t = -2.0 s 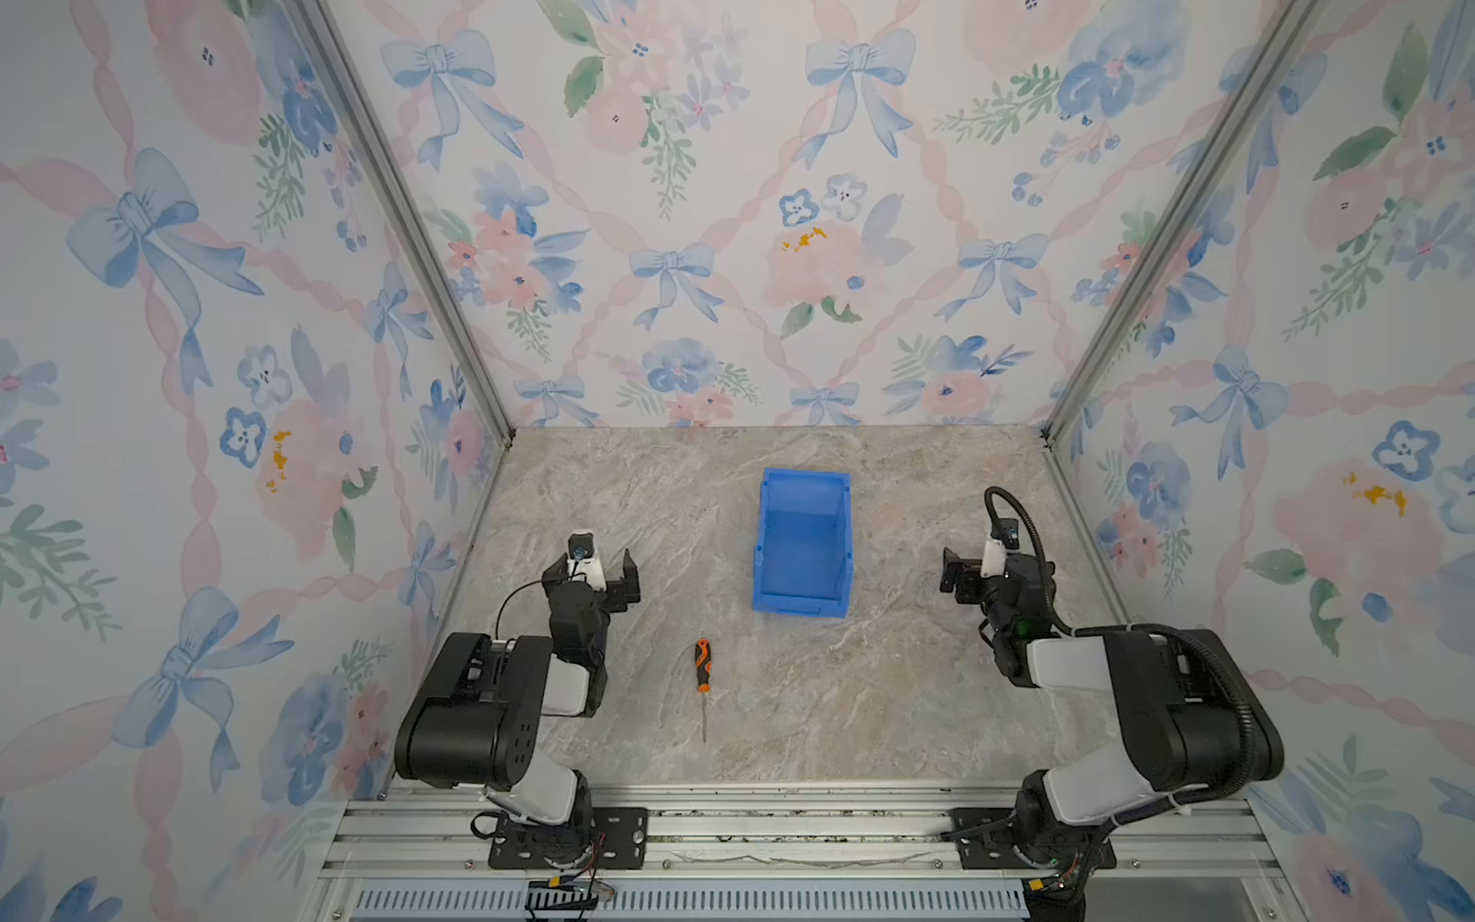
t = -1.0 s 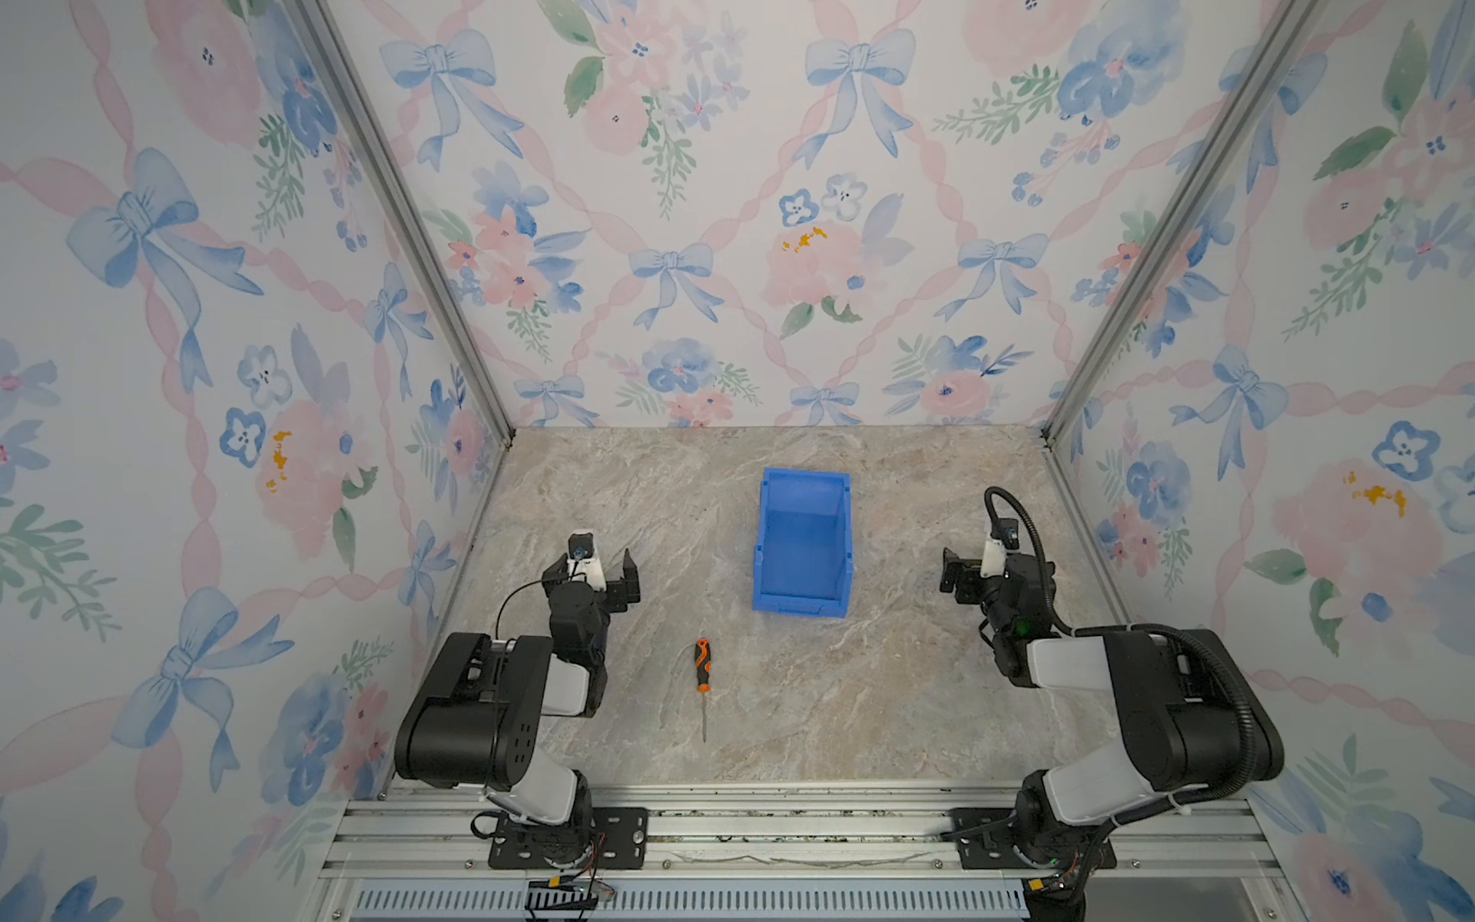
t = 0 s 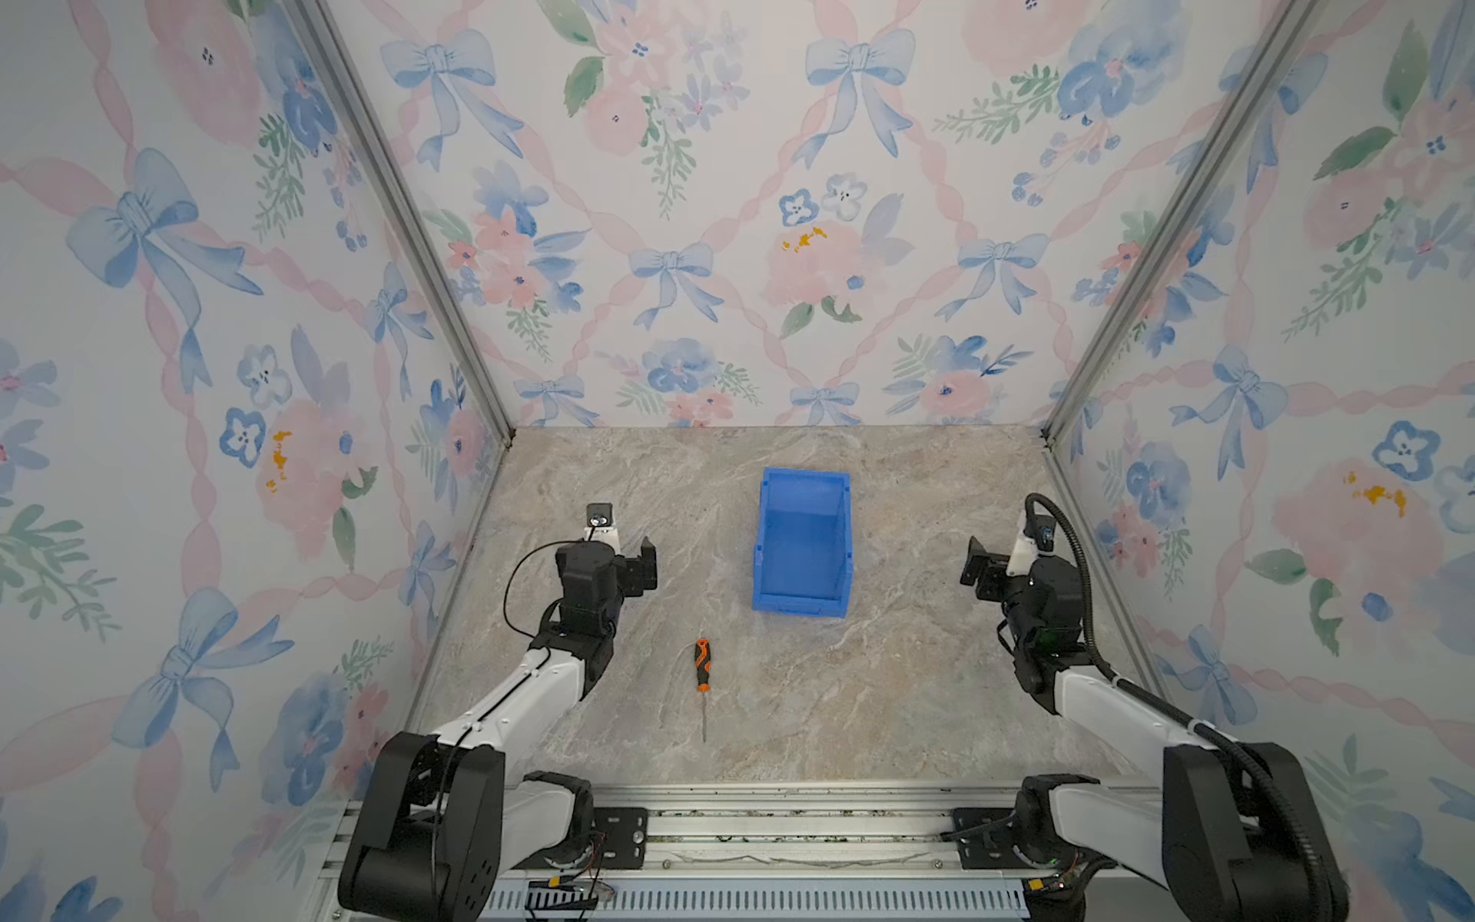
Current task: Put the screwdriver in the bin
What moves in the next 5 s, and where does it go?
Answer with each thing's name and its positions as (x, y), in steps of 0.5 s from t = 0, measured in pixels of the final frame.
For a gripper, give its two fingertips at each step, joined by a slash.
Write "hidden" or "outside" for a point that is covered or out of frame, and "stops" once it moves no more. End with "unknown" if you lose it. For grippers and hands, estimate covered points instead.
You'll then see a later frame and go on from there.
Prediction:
orange and black screwdriver: (703, 682) (703, 682) (703, 682) (703, 682) (703, 682) (701, 680) (718, 642) (760, 567) (795, 532) (800, 542) (802, 553)
robot's left gripper: (586, 542)/(645, 542) (619, 573)/(679, 568) (654, 646)/(714, 638) (669, 672)/(717, 668) (683, 668)/(721, 665) (694, 656)/(707, 655) (709, 627)/(720, 626) (759, 536)/(770, 537) (792, 505)/(803, 505) (794, 513)/(804, 513) (796, 527)/(806, 527)
robot's right gripper: (971, 540)/(1031, 548) (957, 535)/(1019, 543) (902, 589)/(961, 577) (873, 611)/(927, 592) (869, 615)/(922, 595) (868, 616)/(921, 596) (862, 606)/(915, 587) (866, 579)/(920, 570) (878, 577)/(933, 571) stops

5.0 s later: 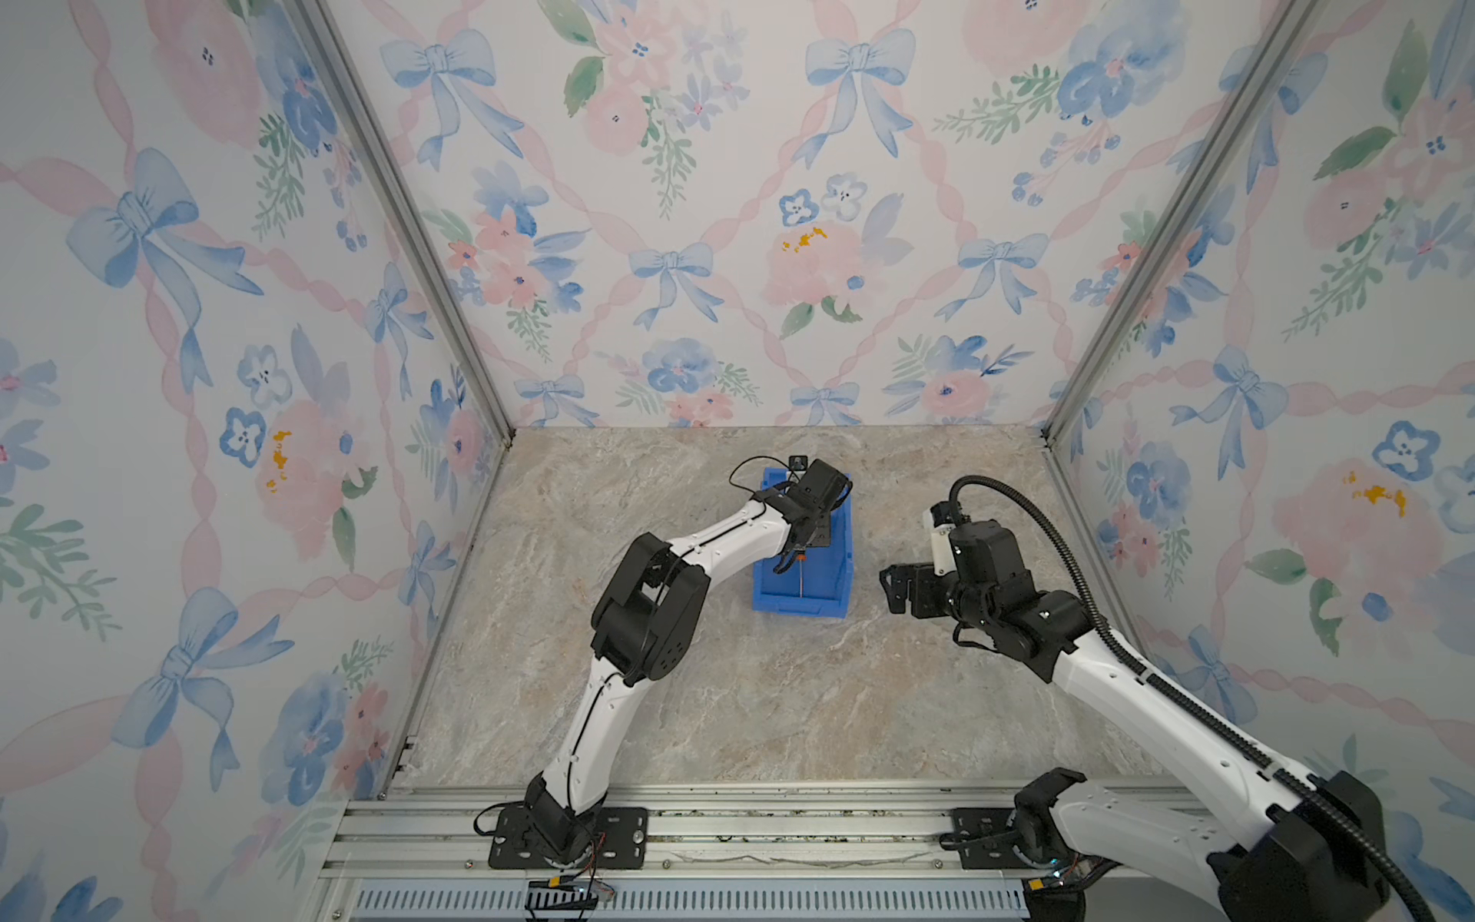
robot's left gripper: (796, 527)/(806, 527) (794, 537)/(804, 537) (792, 538)/(806, 538) (791, 535)/(818, 535) (799, 496)/(847, 497) (762, 520)/(822, 529) (680, 531)/(740, 539) (595, 562)/(656, 554) (560, 597)/(620, 590) (553, 588)/(612, 577) (559, 566)/(617, 558)
robot's right gripper: (882, 576)/(938, 571) (887, 572)/(943, 569) (898, 568)/(954, 567) (915, 564)/(972, 565) (928, 574)/(985, 574) (949, 583)/(1011, 587) (973, 581)/(1039, 594) (975, 596)/(1043, 599) (985, 614)/(1050, 620) (975, 605)/(1036, 611) (962, 568)/(1020, 572)

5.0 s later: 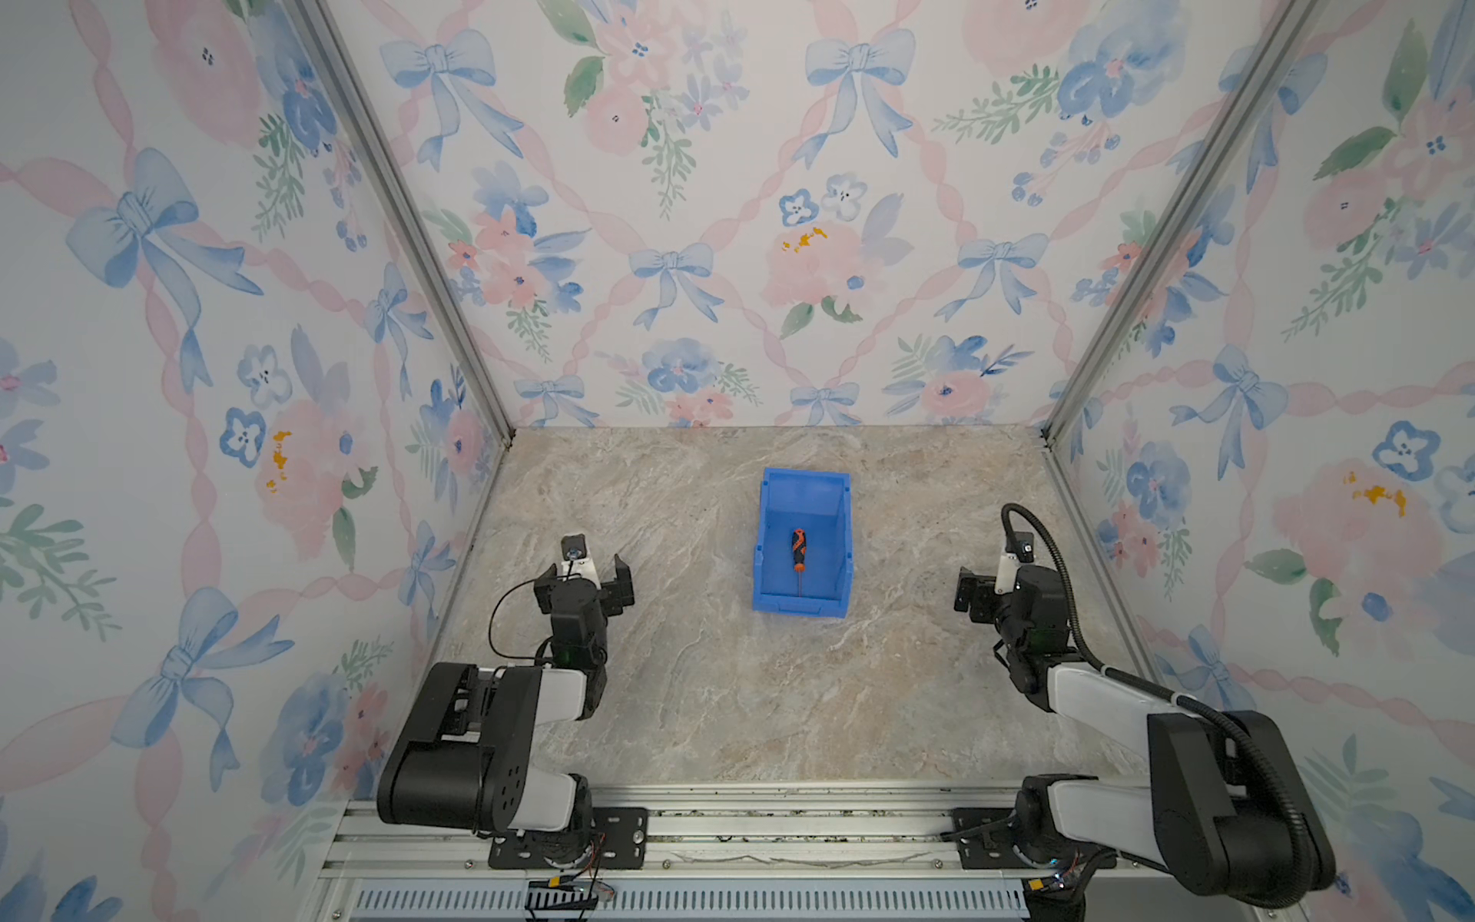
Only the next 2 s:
robot's right gripper: (963, 571)/(1021, 575) (946, 548)/(1001, 547) stops

